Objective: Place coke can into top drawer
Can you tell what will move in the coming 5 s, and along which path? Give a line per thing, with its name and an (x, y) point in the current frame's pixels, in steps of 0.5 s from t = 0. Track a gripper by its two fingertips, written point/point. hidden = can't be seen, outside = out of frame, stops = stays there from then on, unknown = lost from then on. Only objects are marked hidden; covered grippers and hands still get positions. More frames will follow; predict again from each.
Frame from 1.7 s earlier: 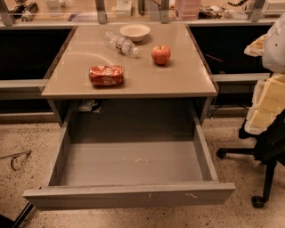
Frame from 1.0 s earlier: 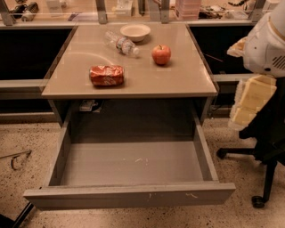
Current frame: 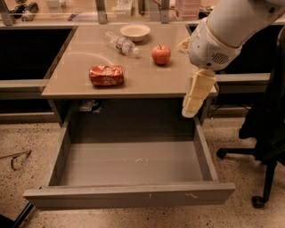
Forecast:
robot gripper with yellow fingers: (187, 115)/(177, 47) (150, 113)/(134, 50) (122, 110)/(104, 50) (106, 108)/(88, 51) (103, 104)/(85, 56) (101, 98)/(85, 56) (105, 91)/(92, 48) (108, 86)/(97, 44) (110, 87)/(100, 49) (112, 88)/(103, 54) (110, 84)/(106, 61)

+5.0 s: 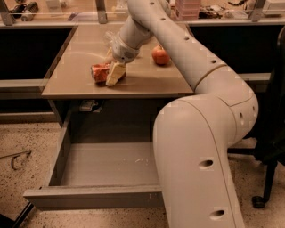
red coke can: (108, 73) (108, 74) (110, 66) (116, 60) (122, 67) (127, 91) (131, 120) (132, 139) (130, 144) (128, 149) (128, 151)
robot gripper with yellow fingers: (110, 84)/(106, 61) (109, 84)/(106, 62) (110, 79)/(110, 53) (114, 75)/(115, 47) (121, 82)/(122, 53) (124, 105)/(127, 77) (129, 133)/(130, 107) (131, 151)/(131, 127) (128, 156)/(129, 133) (124, 161)/(128, 139) (124, 163)/(128, 141)

